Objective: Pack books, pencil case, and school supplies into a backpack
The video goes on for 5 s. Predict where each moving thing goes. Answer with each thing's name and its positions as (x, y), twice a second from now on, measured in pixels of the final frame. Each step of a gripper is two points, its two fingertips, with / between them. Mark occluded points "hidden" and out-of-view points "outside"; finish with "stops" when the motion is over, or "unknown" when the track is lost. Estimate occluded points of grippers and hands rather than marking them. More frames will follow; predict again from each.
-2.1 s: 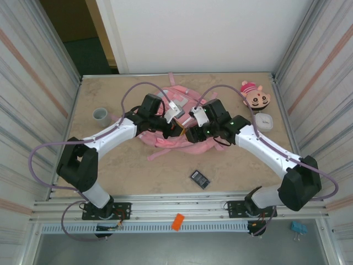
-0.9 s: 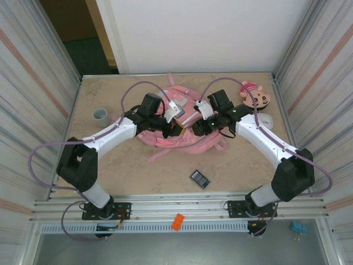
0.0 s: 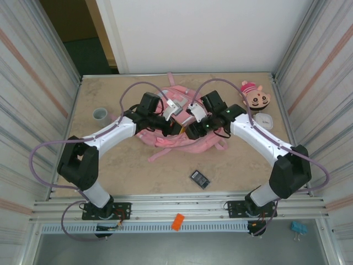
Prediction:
pink backpack: (179, 120) (179, 120) (180, 121) (180, 121) (178, 121) (178, 121) (178, 121) (180, 119) (188, 119) stops
robot's left gripper: (185, 129)/(185, 129) (185, 128)/(185, 129) (185, 129)/(185, 130) (183, 131)/(183, 132) (181, 132)/(181, 132) (179, 129)/(181, 133) (152, 129)/(164, 127) (150, 136)/(156, 131) (155, 109)/(161, 103) (156, 130)/(160, 123) (169, 130)/(170, 129)
robot's right gripper: (188, 133)/(194, 128) (192, 129)/(193, 128) (196, 129)/(196, 129) (195, 130)/(195, 130) (189, 134)/(192, 133) (188, 132)/(188, 132) (189, 134)/(189, 134) (183, 139)/(183, 139) (174, 137)/(174, 137) stops

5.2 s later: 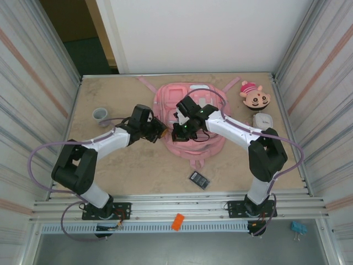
pink backpack: (190, 120) (181, 121) (172, 121) stops
robot's left gripper: (168, 130)/(168, 129) (160, 126)/(160, 126) (145, 131)/(147, 128) (145, 119)/(154, 121) (172, 129)/(174, 138) (170, 135)/(170, 135) (160, 124)/(165, 134) (148, 126)/(158, 133) (149, 126)/(159, 133) (160, 122)/(167, 136) (170, 133)/(171, 135)
robot's right gripper: (174, 139)/(175, 139) (194, 136)/(194, 136) (183, 136)/(183, 136) (182, 135)/(183, 135) (181, 135)/(181, 135) (181, 138)/(181, 138) (179, 134)/(185, 136) (195, 127)/(201, 134) (192, 128)/(197, 135) (190, 127)/(197, 136) (192, 123)/(198, 132)

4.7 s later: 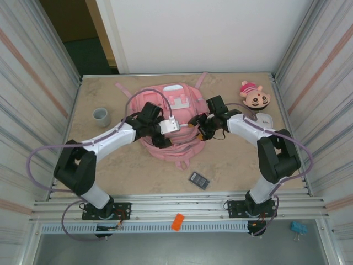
robot's left gripper: (168, 126)/(172, 141) (169, 125)/(169, 126) (167, 124)/(168, 125) (167, 122)/(173, 140) (167, 125)/(173, 145) (167, 132)/(169, 142) (167, 131)/(170, 140) (169, 135)/(169, 135) stops
robot's right gripper: (191, 125)/(197, 134) (190, 122)/(197, 131) (186, 115)/(187, 117) (185, 114)/(186, 116) (186, 114)/(186, 116) (185, 115)/(186, 116) (185, 115)/(186, 116) (187, 115)/(188, 118) (190, 115)/(196, 119) (173, 135)/(181, 137) (177, 135)/(180, 136)

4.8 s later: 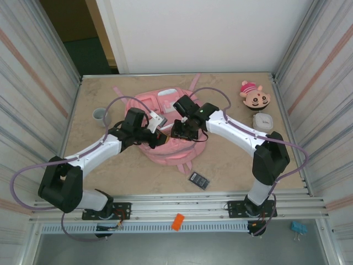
robot's left gripper: (170, 138)/(170, 138) (170, 137)/(170, 137) (170, 136)/(170, 136) (170, 136)/(170, 136) (168, 134)/(168, 134) (164, 136)/(164, 136) (157, 134)/(162, 138) (167, 129)/(172, 138) (180, 132)/(182, 136) stops
robot's right gripper: (175, 135)/(181, 136) (176, 134)/(181, 135) (178, 134)/(180, 134) (179, 135)/(180, 135) (186, 130)/(186, 130) (182, 133)/(182, 133) (188, 132)/(188, 132) (189, 131)/(189, 131) (189, 131)/(190, 131) (191, 134)/(192, 134) (191, 136)/(193, 136)

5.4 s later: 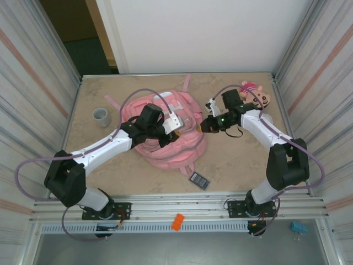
pink backpack: (165, 128) (165, 132) stops
robot's left gripper: (180, 134)/(180, 135) (179, 135)/(182, 145) (188, 136)/(190, 141) (186, 141)/(186, 141) (185, 144)/(185, 144) (184, 141)/(184, 141) (176, 134)/(178, 145) (165, 139)/(169, 151) (166, 145)/(166, 146) (167, 142)/(167, 142) (165, 139)/(165, 139)
robot's right gripper: (201, 129)/(201, 129) (197, 134)/(197, 134) (195, 134)/(195, 134) (197, 132)/(197, 132) (197, 123)/(197, 123) (197, 117)/(197, 117) (201, 107)/(207, 109) (205, 100)/(211, 101) (215, 95)/(223, 96) (216, 87)/(226, 86) (202, 104)/(208, 98)

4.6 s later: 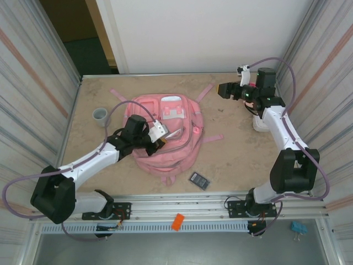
pink backpack: (164, 133) (164, 133) (163, 133) (163, 133) (163, 134) (166, 131) (170, 127) (175, 121) (175, 120) (176, 118) (177, 117)
robot's left gripper: (167, 141)/(167, 141) (165, 139)/(165, 139) (164, 139)/(164, 139) (164, 139)/(164, 139) (164, 138)/(164, 138) (164, 136)/(164, 137) (176, 128)/(176, 128) (180, 122)/(180, 122) (179, 122)/(180, 122) (181, 122)/(181, 122) (182, 116)/(182, 116)
robot's right gripper: (218, 86)/(227, 85) (195, 113)/(199, 106) (188, 133)/(188, 125) (183, 132)/(183, 125) (184, 132)/(184, 129) (185, 130)/(185, 130) (188, 130)/(188, 130) (188, 124)/(192, 123) (194, 110)/(198, 115) (190, 108)/(193, 113) (195, 106)/(195, 107)

